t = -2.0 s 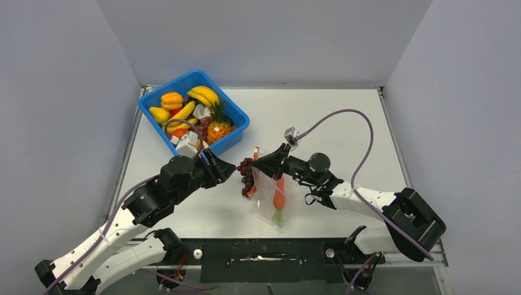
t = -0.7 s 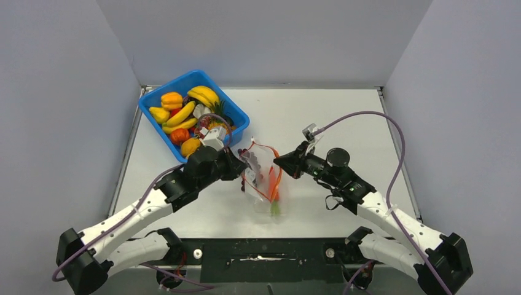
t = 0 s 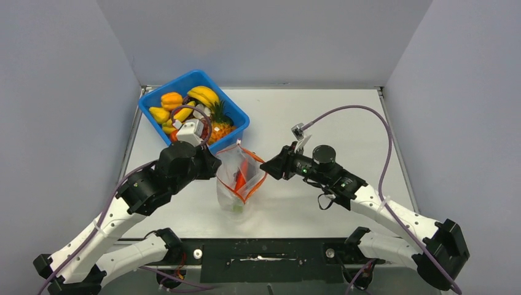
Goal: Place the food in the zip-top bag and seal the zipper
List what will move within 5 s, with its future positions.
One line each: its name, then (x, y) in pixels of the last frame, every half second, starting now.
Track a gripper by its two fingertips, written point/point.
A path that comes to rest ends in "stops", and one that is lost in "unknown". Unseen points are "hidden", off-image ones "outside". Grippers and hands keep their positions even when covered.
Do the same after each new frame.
clear zip-top bag with orange zipper: (239, 178) (228, 178) (217, 178) (208, 182) (213, 181) (219, 179) (231, 178) (239, 176) (243, 173) stops
orange toy carrot: (241, 183) (233, 183) (225, 182) (204, 183) (215, 186) (218, 181) (232, 179) (239, 174) (243, 178) (241, 181) (238, 184)
dark purple grape bunch: (247, 170) (247, 170) (247, 170) (246, 173) (245, 174) (258, 162) (267, 144) (260, 140) (248, 148) (247, 157) (247, 166)
robot's left gripper: (220, 161)/(220, 161) (206, 157)/(206, 157) (201, 162)/(201, 162) (197, 165)/(197, 165) (200, 167)/(200, 167) (208, 165)/(208, 165) (219, 159)/(219, 159) (230, 151)/(230, 151) stops
robot's right gripper: (262, 164)/(266, 162) (265, 150)/(277, 148) (251, 154)/(269, 156) (238, 160)/(254, 163) (249, 161)/(251, 162) (259, 151)/(261, 151) (277, 126)/(279, 125) (270, 126)/(272, 125) (249, 144)/(250, 144) (255, 153)/(257, 153) (252, 155)/(264, 153)

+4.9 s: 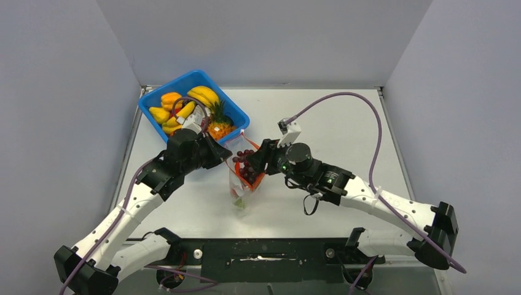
clear zip-top bag with orange zipper: (244, 171) (245, 173) (250, 170) (263, 164) (275, 161) (284, 163) (280, 166) stops
orange toy carrot: (239, 183) (236, 191) (242, 186) (262, 169) (279, 170) (286, 175) (288, 180) (287, 180) (286, 179) stops
dark purple grape bunch: (247, 165) (247, 171) (253, 169) (272, 161) (285, 162) (289, 165) (295, 179) (297, 184) stops
robot's left gripper: (231, 152)/(231, 152) (231, 153)/(231, 153) (231, 153)/(231, 153) (230, 148)/(230, 148) (229, 152)/(237, 151) (202, 130)/(215, 128) (200, 121)/(214, 118) (208, 117)/(221, 115) (215, 115)/(220, 115) (211, 108)/(215, 108) (214, 110)/(217, 110)
robot's right gripper: (249, 157)/(259, 155) (263, 158)/(278, 156) (262, 159)/(272, 157) (284, 145)/(284, 145) (287, 152)/(287, 152) (299, 147)/(299, 147) (276, 159)/(276, 159) (273, 155)/(273, 155) stops

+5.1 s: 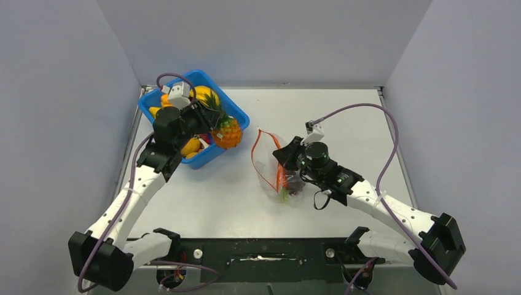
clear zip-top bag with orange zipper: (278, 167) (275, 167) (272, 166) (268, 166) (264, 165) (262, 163) (260, 162) (257, 165) (257, 165) (260, 167) (259, 171)
orange toy carrot: (282, 178) (280, 177) (275, 178) (269, 178) (263, 179) (260, 179) (257, 179) (253, 181) (254, 181) (258, 178) (258, 178)
dark purple grape bunch: (294, 183) (290, 183) (283, 182) (275, 181) (267, 179) (265, 181) (265, 183) (263, 186) (264, 186) (268, 181) (268, 177)
toy pineapple: (223, 125) (242, 136) (247, 141) (249, 145) (250, 149) (245, 149) (239, 148) (239, 146) (239, 148) (241, 154) (241, 158)
robot's left gripper: (215, 113)/(219, 112) (232, 123)/(234, 122) (239, 129)/(241, 128) (238, 137)/(240, 137) (243, 136)/(245, 137) (229, 136)/(231, 137) (225, 135)/(226, 136) (224, 132)/(225, 133) (224, 134)/(225, 135) (230, 142)/(231, 143) (231, 146)/(232, 146)
robot's right gripper: (276, 152)/(276, 152) (271, 150)/(271, 150) (270, 147)/(270, 147) (271, 145)/(271, 145) (267, 144)/(267, 144) (267, 144)/(267, 144) (266, 141)/(266, 141) (261, 143)/(261, 143) (260, 144)/(260, 144) (257, 147)/(257, 147) (247, 144)/(247, 144)

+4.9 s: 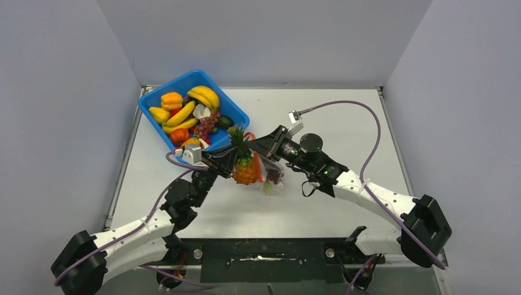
clear zip-top bag with orange zipper: (263, 169) (244, 178) (247, 181) (259, 176) (266, 176) (261, 174) (259, 171) (256, 171) (253, 170) (264, 166) (263, 167)
orange toy carrot: (263, 174) (239, 193) (240, 196) (257, 186) (266, 185) (261, 187) (259, 181) (253, 178) (256, 179) (265, 172) (265, 174)
dark purple grape bunch: (274, 174) (245, 185) (247, 184) (268, 187) (274, 185) (265, 181) (268, 178) (267, 175) (265, 176) (279, 170) (277, 172)
toy pineapple: (244, 160) (228, 152) (229, 155) (228, 148) (234, 147) (243, 153) (246, 159) (243, 161) (248, 158) (255, 154) (255, 156)
robot's left gripper: (236, 145)/(237, 146) (214, 138)/(215, 138) (216, 140)/(217, 140) (215, 137)/(216, 137) (215, 132)/(216, 132) (226, 140)/(226, 140) (232, 145)/(232, 145) (232, 148)/(233, 148) (227, 148)/(240, 152) (232, 169)/(236, 169) (230, 168)/(234, 167)
robot's right gripper: (248, 144)/(248, 144) (251, 152)/(252, 152) (257, 153)/(263, 153) (262, 149)/(262, 149) (271, 151)/(271, 151) (266, 145)/(266, 145) (253, 142)/(253, 142) (247, 144)/(247, 144) (255, 141)/(255, 141) (264, 137)/(264, 137) (265, 137)/(265, 137)

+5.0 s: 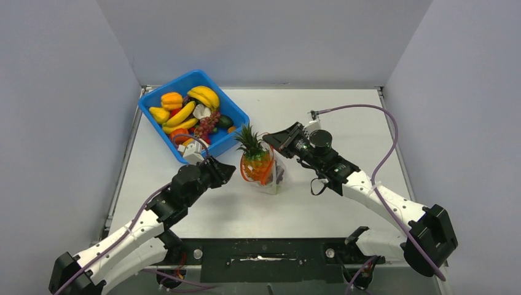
clear zip-top bag with orange zipper: (263, 167) (263, 167) (263, 166) (258, 159) (259, 158) (265, 161) (266, 164) (272, 169) (277, 174) stops
orange toy carrot: (265, 174) (265, 174) (265, 174) (250, 171) (251, 169) (262, 169) (265, 175) hidden hidden hidden hidden
dark purple grape bunch: (277, 172) (277, 171) (277, 171) (264, 167) (263, 166) (271, 167) stops
toy pineapple: (255, 156) (255, 156) (255, 156) (256, 159) (260, 163) (264, 167) (266, 169) (271, 177) (276, 184) stops
robot's left gripper: (230, 168)/(234, 167) (238, 167)/(240, 166) (243, 166)/(243, 166) (243, 139)/(243, 139) (247, 143)/(247, 143) (246, 146)/(246, 146) (245, 147)/(248, 147) (225, 138)/(234, 138) (195, 129)/(206, 128) (180, 128)/(194, 127) (177, 129)/(191, 128)
robot's right gripper: (265, 137)/(265, 137) (265, 137)/(265, 137) (265, 136)/(265, 136) (276, 132)/(276, 132) (276, 134)/(276, 134) (280, 144)/(280, 144) (279, 146)/(279, 146) stops

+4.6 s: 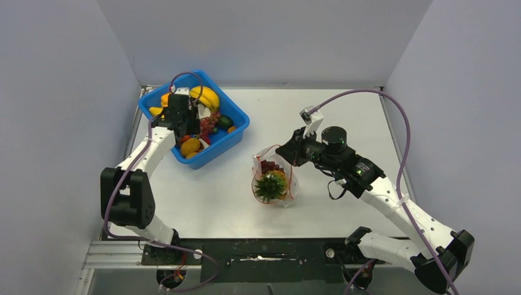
ribbed red-orange toy tomato: (179, 136) (180, 137) (181, 138) (184, 134) (187, 129) (192, 130) (197, 134) (198, 137) hidden hidden hidden
robot's left gripper: (179, 129)/(193, 128) (177, 129)/(191, 129) (172, 132)/(188, 132) (175, 131)/(186, 131) (177, 121)/(188, 121) (182, 122)/(192, 121) (190, 129)/(201, 128) (190, 136)/(206, 134) (191, 137)/(204, 135) (185, 124)/(198, 123) (204, 131)/(217, 133)

